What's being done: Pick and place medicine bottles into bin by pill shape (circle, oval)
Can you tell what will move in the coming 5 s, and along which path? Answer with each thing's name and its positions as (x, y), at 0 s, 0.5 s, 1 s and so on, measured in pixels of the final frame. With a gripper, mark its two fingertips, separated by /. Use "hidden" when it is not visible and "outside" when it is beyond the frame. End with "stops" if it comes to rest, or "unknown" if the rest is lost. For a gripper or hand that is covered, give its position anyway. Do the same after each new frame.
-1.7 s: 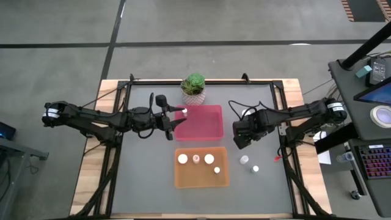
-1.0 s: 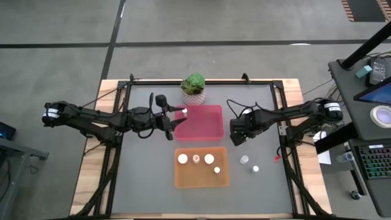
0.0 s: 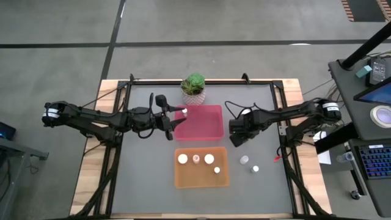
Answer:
robot's right gripper: (241, 138)/(244, 136) (234, 127)/(237, 125) (222, 119)/(225, 116) (214, 113)/(216, 109) (212, 111)/(214, 107) (212, 113)/(213, 110) (210, 114)/(213, 109) (211, 112)/(214, 106) (217, 116)/(221, 110) (234, 118)/(241, 112) (241, 116)/(251, 111)

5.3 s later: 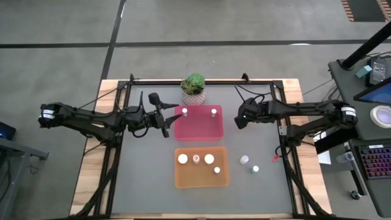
amber bottle with white cap: hidden hidden hidden hidden hidden hidden (235, 119) (224, 130) (207, 149) (197, 163) (194, 169)
robot's right gripper: (239, 116)/(249, 110) (239, 115)/(248, 110) (238, 116)/(246, 112) (239, 116)/(245, 113) (240, 116)/(245, 113) (238, 114)/(244, 110) (231, 122)/(236, 116) (223, 132)/(226, 125) (205, 153)/(205, 144) (195, 170)/(194, 161) (194, 175)/(193, 166)

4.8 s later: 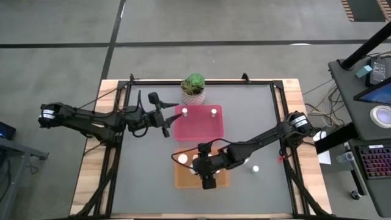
robot's left gripper: (179, 104)/(181, 113) (179, 104)/(182, 113) (179, 104)/(182, 113) (179, 104)/(182, 112) (179, 104)/(182, 112) (179, 104)/(182, 113) (179, 104)/(182, 112) (179, 103)/(182, 112) (181, 109)/(183, 119) (195, 118)/(196, 127) (217, 129)/(217, 138)
robot's right gripper: (194, 174)/(193, 166) (193, 177)/(192, 168) (194, 177)/(193, 169) (194, 177)/(193, 167) (196, 176)/(194, 165) (207, 172)/(207, 161) (221, 164)/(222, 153) (237, 155)/(239, 146) (237, 146)/(238, 136) (239, 139)/(239, 128) (250, 130)/(250, 118)

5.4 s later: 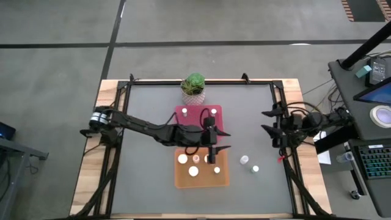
robot's left gripper: (230, 136)/(230, 146) (244, 143)/(245, 153) (249, 148)/(249, 157) (249, 153)/(249, 161) (247, 153)/(248, 162) (248, 154)/(248, 163) (246, 155)/(246, 163) (245, 156)/(246, 163) (245, 156)/(245, 162) (245, 155)/(245, 160) (244, 154)/(245, 159)

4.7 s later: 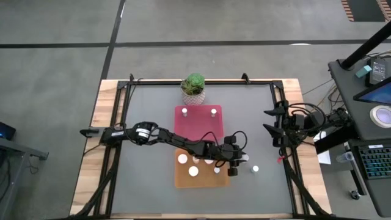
tall white bottle: (244, 158) (244, 156) (242, 152) (240, 142) (247, 148) (252, 136) (239, 145) (246, 143) (219, 120) hidden hidden
robot's left gripper: (245, 155)/(245, 160) (245, 153)/(245, 158) (243, 149)/(244, 154) (241, 140)/(241, 145) (246, 141)/(245, 147) (246, 127)/(245, 134) (232, 132)/(227, 140) (245, 135)/(243, 141) (219, 115)/(221, 119) (207, 110)/(210, 113) (201, 109)/(205, 111)
robot's right gripper: (260, 125)/(261, 114) (260, 125)/(261, 113) (262, 119)/(263, 109) stops

